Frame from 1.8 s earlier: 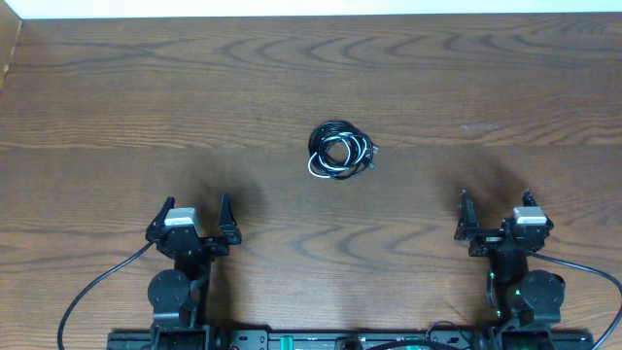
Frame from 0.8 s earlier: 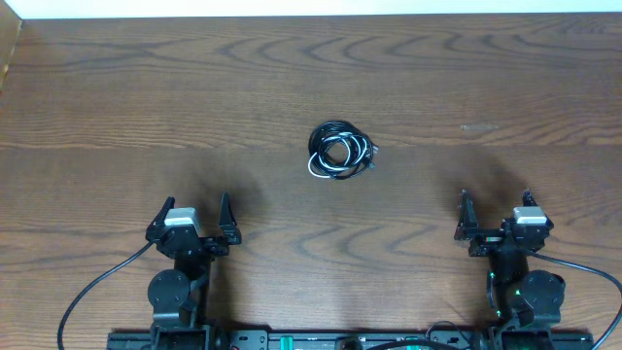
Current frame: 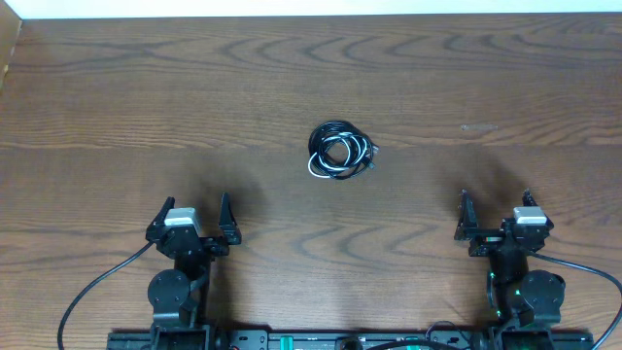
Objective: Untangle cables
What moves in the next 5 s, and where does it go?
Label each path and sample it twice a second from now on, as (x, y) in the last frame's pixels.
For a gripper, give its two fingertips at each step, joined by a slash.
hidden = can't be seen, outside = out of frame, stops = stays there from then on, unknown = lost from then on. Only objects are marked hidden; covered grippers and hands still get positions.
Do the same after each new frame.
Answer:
left gripper: (171, 197)/(225, 193) (171, 197)/(225, 193) (171, 197)/(225, 193) (183, 175)/(231, 184) (241, 149)/(241, 177) (266, 142)/(271, 151) (280, 137)/(283, 143) (288, 135)/(290, 140) stops
right gripper: (464, 191)/(527, 190) (461, 193)/(523, 185) (454, 199)/(512, 175) (487, 158)/(558, 158) (433, 126)/(445, 157) (369, 134)/(377, 145) (350, 135)/(364, 148) (352, 145)/(364, 156) (356, 145)/(369, 154) stops

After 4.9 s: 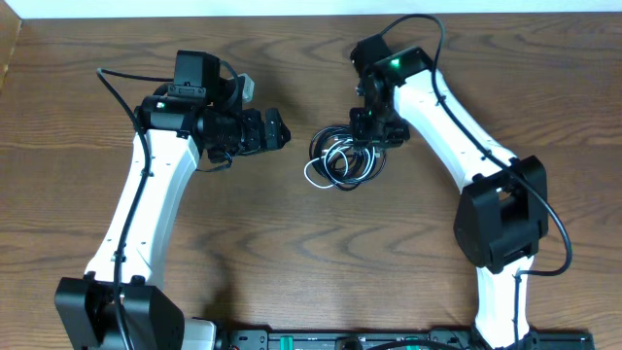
white cable: (340, 162) (340, 162) (339, 162) (338, 160) (334, 152) (334, 150) (335, 153) (334, 155) (335, 145) (336, 125) (339, 106)
black cable: (348, 157) (348, 157) (348, 157) (348, 157) (343, 154) (341, 152) (340, 152) (340, 152) (338, 149) (335, 145) (333, 143)
black cable: (341, 156) (341, 156) (341, 156) (341, 156) (337, 154) (335, 153) (334, 153) (334, 153) (333, 152) (330, 150) (327, 149)
right gripper: (355, 145)/(370, 150) (356, 148)/(369, 153) (358, 152)/(367, 156) (347, 133)/(354, 136) (330, 106)/(335, 109) (326, 86)/(332, 95) (324, 101)/(334, 109) (319, 133)/(338, 135) (323, 122)/(338, 124) (326, 89)/(336, 93) (332, 60)/(337, 65)

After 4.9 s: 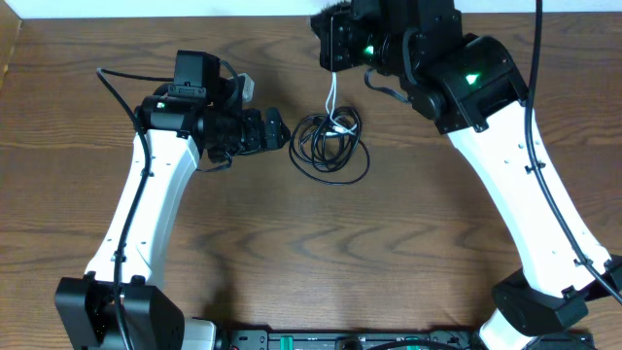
white cable: (336, 110) (349, 91) (361, 72) (366, 76) (371, 68) (369, 65) (353, 62) (359, 51) (466, 52) (426, 66) (357, 53)
black cable: (332, 142) (337, 145) (342, 148) (345, 150) (344, 144) (339, 149) (339, 156) (343, 159) stops
left gripper: (289, 134)/(291, 139) (289, 135)/(291, 139) (289, 135)/(291, 140) (290, 135)/(291, 140) (290, 135)/(291, 140) (291, 135)/(292, 140) (291, 135)/(292, 140) (291, 135)/(292, 140) (291, 135)/(292, 140) (303, 109)/(310, 118) (307, 75)/(338, 96)
right gripper: (328, 63)/(334, 68) (344, 46)/(350, 51) (359, 28)/(366, 34) (342, 27)/(351, 34) (363, 12)/(371, 15) (363, 4)/(370, 8) (353, 5)/(359, 10) (380, 2)/(386, 6) (488, 0)/(495, 0) (417, 0)/(423, 0) (369, 0)/(375, 1)

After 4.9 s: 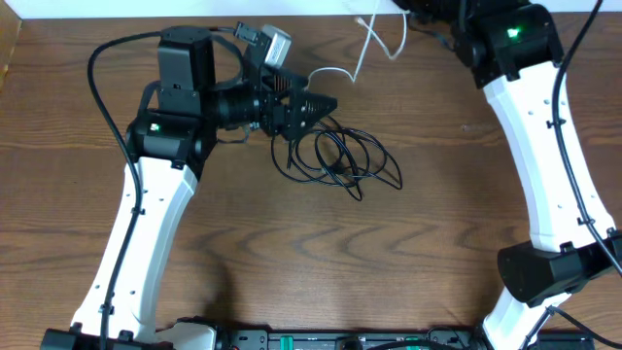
white cable: (361, 48) (343, 73) (343, 85) (339, 85) (338, 84) (314, 76) (283, 51) (256, 41) (208, 40) (159, 39) (119, 42)
left gripper: (307, 81)/(337, 103) (309, 50)/(339, 69) (316, 35)/(337, 48) (327, 36)/(332, 42) (327, 34)/(329, 38) (290, 0)/(293, 0) (264, 0)/(268, 0) outside outside outside (48, 24)/(66, 42)
right gripper: (376, 0)/(382, 0) (343, 2)/(348, 6) (322, 2)/(328, 9) (311, 7)/(318, 15) (309, 3)/(319, 17) (386, 0)/(400, 15) (415, 3)/(430, 19) (396, 18)/(406, 28) (386, 39)/(396, 49) (377, 61)/(386, 69) (371, 73)/(380, 81)

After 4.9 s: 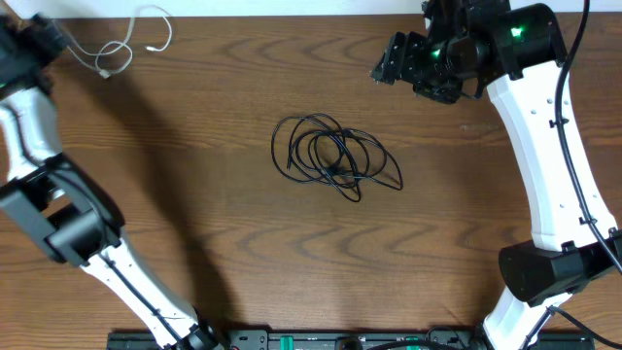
left gripper: (51, 21)/(67, 39) (37, 34)/(64, 54) (106, 15)/(126, 42) (112, 40)/(128, 63) (89, 45)/(101, 64) (93, 36)/(106, 60) (108, 29)/(123, 56) (106, 52)/(117, 71) (90, 52)/(98, 66) (78, 22)/(91, 38) (114, 25)/(116, 51)
right gripper: (371, 74)/(380, 82) (371, 72)/(380, 80) (370, 76)/(378, 85) (363, 78)/(372, 87) (360, 81)/(370, 90) (362, 82)/(371, 90) (363, 82)/(371, 89) (361, 83)/(368, 91) (355, 86)/(362, 94) (357, 85)/(363, 94) (363, 83)/(367, 94)

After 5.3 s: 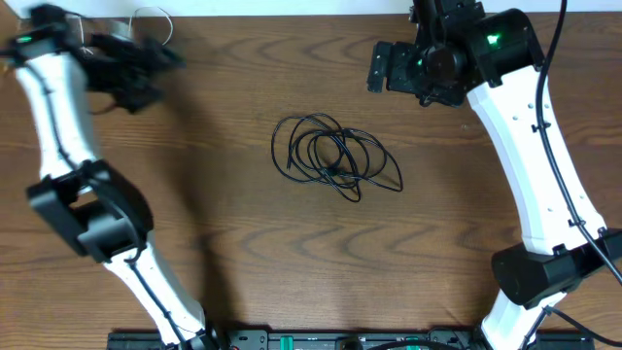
black cable: (345, 159) (345, 159) (345, 159) (345, 160) (346, 160) (346, 157) (343, 142) (341, 120) (341, 95) (334, 72) (335, 80)
left gripper: (180, 58)/(159, 95) (294, 86)/(305, 115) (321, 139)/(277, 144) (314, 153)/(287, 156) (303, 155)/(294, 157) (305, 138)/(297, 140) (312, 106)/(307, 110) (319, 73)/(317, 80) (326, 35)/(326, 40) (320, 0)/(322, 0) (319, 0)/(321, 0)
right gripper: (368, 82)/(371, 92) (366, 86)/(367, 98) (428, 77)/(432, 86) (436, 82)/(441, 91) (432, 83)/(438, 92) (430, 84)/(435, 93) (424, 87)/(429, 96) (407, 87)/(412, 95) (376, 87)/(382, 95) (376, 90)/(382, 98) (371, 98)/(377, 106)

